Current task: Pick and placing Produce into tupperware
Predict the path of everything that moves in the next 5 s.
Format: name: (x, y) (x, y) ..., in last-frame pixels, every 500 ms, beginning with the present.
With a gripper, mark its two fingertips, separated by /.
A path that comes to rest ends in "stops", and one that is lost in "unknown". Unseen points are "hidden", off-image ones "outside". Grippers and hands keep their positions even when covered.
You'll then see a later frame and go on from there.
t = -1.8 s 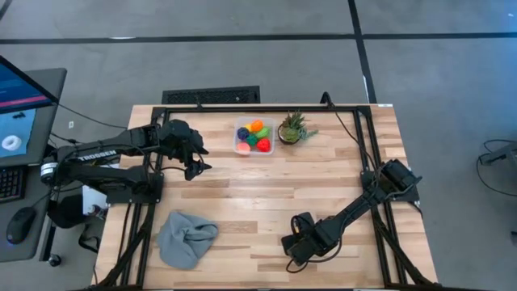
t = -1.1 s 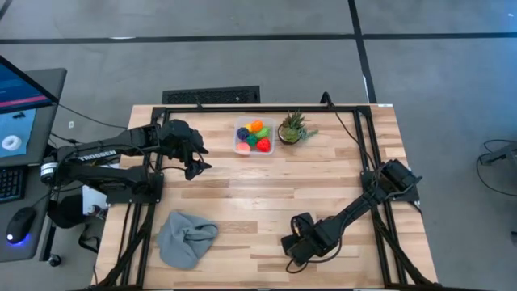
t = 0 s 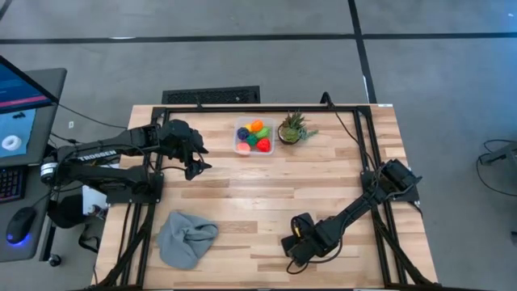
yellow toy banana bunch: (301, 230) (301, 230) (301, 230) (301, 230) (301, 227) (300, 217) (296, 196) (291, 171) (281, 143) (279, 122) (277, 116)
robot's right gripper: (295, 240)/(306, 236) (297, 239)/(305, 236) (297, 239)/(305, 236) (296, 239)/(305, 236) (295, 237)/(304, 234) (292, 230)/(301, 227) (286, 206)/(295, 202) (283, 181)/(291, 177) (274, 155)/(282, 150) (272, 132)/(280, 127) (272, 125)/(279, 120)

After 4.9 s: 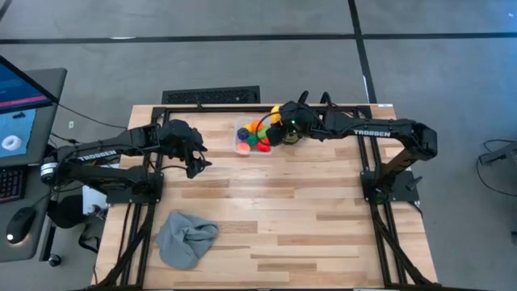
yellow toy banana bunch: (278, 116) (275, 115) (273, 115) (262, 120) (254, 127) (255, 130) (255, 131) (256, 132) (259, 135) stops
robot's right gripper: (272, 125)/(279, 120) (271, 126)/(278, 121) (268, 125)/(274, 120) (260, 130)/(265, 125) (252, 137)/(257, 132) (254, 139)/(259, 133) (254, 139)/(260, 133) (255, 140)/(260, 134) (258, 131)/(263, 125) (256, 138)/(261, 129) (264, 152)/(266, 142)

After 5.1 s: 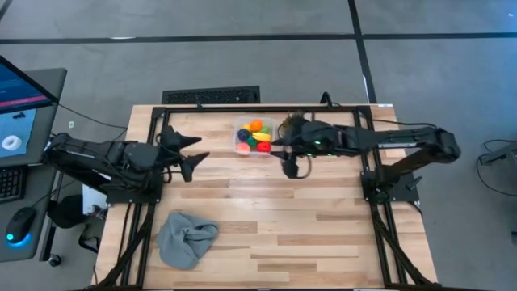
robot's left gripper: (203, 140)/(210, 154) (195, 133)/(205, 143) (192, 130)/(203, 143) (198, 138)/(205, 155) (190, 139)/(196, 156) (190, 137)/(194, 154) (194, 138)/(198, 153) (191, 135)/(196, 151) (194, 137)/(198, 152) (197, 140)/(201, 154) (204, 148)/(206, 163)
robot's right gripper: (268, 152)/(270, 143) (294, 155)/(296, 146) (320, 153)/(323, 144) (327, 160)/(330, 150) (348, 160)/(347, 149) (361, 156)/(359, 146) (351, 160)/(349, 150) (340, 166)/(338, 157) (335, 166)/(333, 156) (326, 167)/(325, 159) (324, 174)/(322, 166)

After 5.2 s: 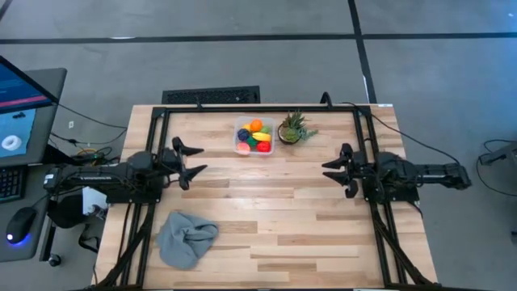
robot's left gripper: (205, 150)/(208, 165) (206, 157)/(208, 171) (196, 153)/(199, 169) (202, 165)/(202, 182) (201, 170)/(198, 187) (203, 164)/(203, 181) stops

